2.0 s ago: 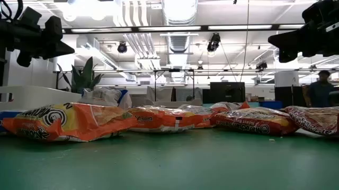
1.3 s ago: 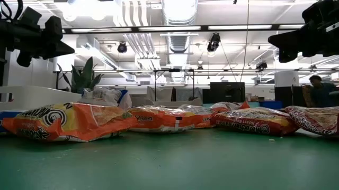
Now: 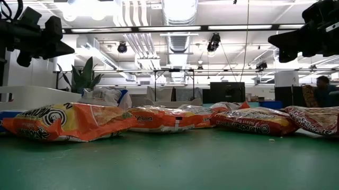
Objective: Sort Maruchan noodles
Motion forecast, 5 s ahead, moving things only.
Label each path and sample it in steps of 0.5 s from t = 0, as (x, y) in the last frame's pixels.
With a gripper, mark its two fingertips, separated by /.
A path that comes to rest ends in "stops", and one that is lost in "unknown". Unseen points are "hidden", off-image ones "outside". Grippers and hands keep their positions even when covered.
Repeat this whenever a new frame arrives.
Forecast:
robot's left gripper: (74, 51)/(74, 51) (74, 51)/(74, 51) (74, 51)/(74, 51) (74, 51)/(74, 51) (74, 51)/(74, 51) (74, 51)/(74, 51) (74, 51)/(74, 51) (77, 48)/(77, 48) (70, 57)/(70, 57) (85, 28)/(85, 28) outside
robot's right gripper: (268, 52)/(268, 52) (268, 52)/(268, 52) (268, 52)/(268, 52) (268, 52)/(268, 52) (268, 52)/(268, 52) (268, 52)/(268, 52) (268, 52)/(268, 52) (266, 52)/(266, 52) (258, 39)/(258, 39) (257, 19)/(256, 19) (250, 12)/(250, 12)

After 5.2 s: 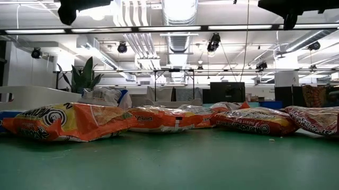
blue and white ramen packet: (105, 100) (105, 100) (105, 100) (105, 100) (105, 100) (104, 91) (94, 66) (75, 54) (68, 69) (61, 83) (61, 86)
robot's left gripper: (111, 6)/(111, 6) (106, 39)/(108, 37) (113, 58)/(111, 60) (114, 80)/(111, 83) (104, 103)/(101, 105) (108, 96)/(107, 96) (102, 52)/(101, 52) (76, 47)/(77, 47) (59, 62)/(61, 62) (68, 83)/(69, 83) (68, 92)/(73, 94)
robot's right gripper: (248, 15)/(248, 15) (245, 14)/(245, 14) (246, 1)/(246, 1) (246, 5)/(246, 5) (246, 9)/(246, 9) (246, 7)/(246, 7) stops

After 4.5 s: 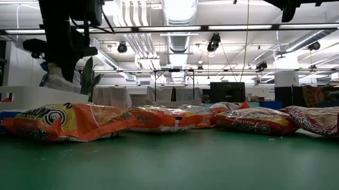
blue and white ramen packet: (61, 83) (61, 86) (61, 90) (61, 92) stops
robot's left gripper: (68, 83)/(69, 83) (68, 92)/(73, 94) (83, 74)/(87, 74) (131, 53)/(128, 52) (138, 73)/(137, 74) (152, 80)/(153, 82) (162, 81)/(163, 83) (172, 88)/(173, 90) (175, 103)/(176, 106) (162, 117)/(163, 120) (154, 124)/(155, 126)
robot's right gripper: (246, 6)/(246, 6) (246, 6)/(246, 6) (246, 5)/(246, 5) (244, 13)/(244, 13) (231, 34)/(231, 34) (215, 33)/(215, 33) (214, 66)/(214, 66) (202, 83)/(204, 84) (191, 95)/(201, 101) (188, 100)/(202, 108) (185, 108)/(201, 117)

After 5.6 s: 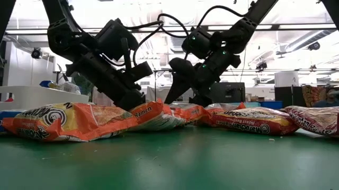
orange and white ramen packet: (183, 115) (183, 108) (186, 89) (198, 62) (214, 48) (224, 68) (230, 87) (233, 93) (235, 96) (237, 99) (240, 100)
robot's left gripper: (156, 122)/(157, 124) (157, 120)/(158, 122) (154, 80)/(154, 81) (148, 35)/(148, 35) (136, 20)/(138, 20) (129, 28)/(132, 29) (129, 30)/(132, 31) stops
robot's right gripper: (165, 104)/(177, 118) (168, 106)/(171, 109) (172, 79)/(174, 81) (191, 53)/(192, 54) (207, 41)/(208, 42) (224, 65)/(224, 65) (231, 88)/(230, 88) (231, 94)/(231, 94) (236, 100)/(236, 99) stops

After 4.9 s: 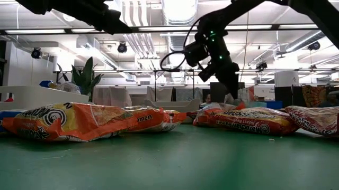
orange and white ramen packet: (239, 100) (242, 99) (248, 101) (253, 102) stops
robot's left gripper: (129, 31)/(131, 32) (129, 31)/(132, 32) (129, 31)/(132, 32) (125, 56)/(126, 56) (124, 63)/(125, 60) (125, 95)/(127, 97) (136, 97)/(138, 99) (154, 81)/(155, 81) (150, 46)/(151, 47) (146, 41)/(148, 42) (146, 47)/(148, 48)
robot's right gripper: (237, 99)/(236, 98) (235, 98)/(236, 97) (230, 95)/(234, 94) (223, 68)/(227, 67) (205, 52)/(209, 53) (200, 62)/(204, 66) (205, 71)/(210, 75) (208, 72)/(212, 77) (204, 77)/(209, 79) (203, 94)/(210, 93) (201, 112)/(209, 109)

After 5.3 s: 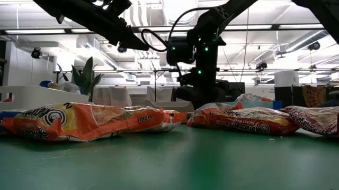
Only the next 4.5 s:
dark red ramen packet: (202, 116) (200, 116) (184, 112) (179, 113) stops
robot's left gripper: (146, 47)/(148, 48) (147, 47)/(149, 47) (148, 50)/(148, 48) (141, 66)/(141, 64) (143, 62)/(143, 61) (151, 86)/(151, 86) (152, 104)/(152, 104) (151, 118)/(151, 118) (151, 126)/(151, 126) (152, 125)/(152, 125)
robot's right gripper: (201, 120)/(206, 117) (196, 117)/(196, 117) (169, 111)/(169, 111) (178, 98)/(186, 100) (194, 83)/(203, 87) (186, 84)/(195, 90) (182, 82)/(194, 90) (187, 97)/(205, 107) (177, 110)/(196, 120) (161, 106)/(176, 118)

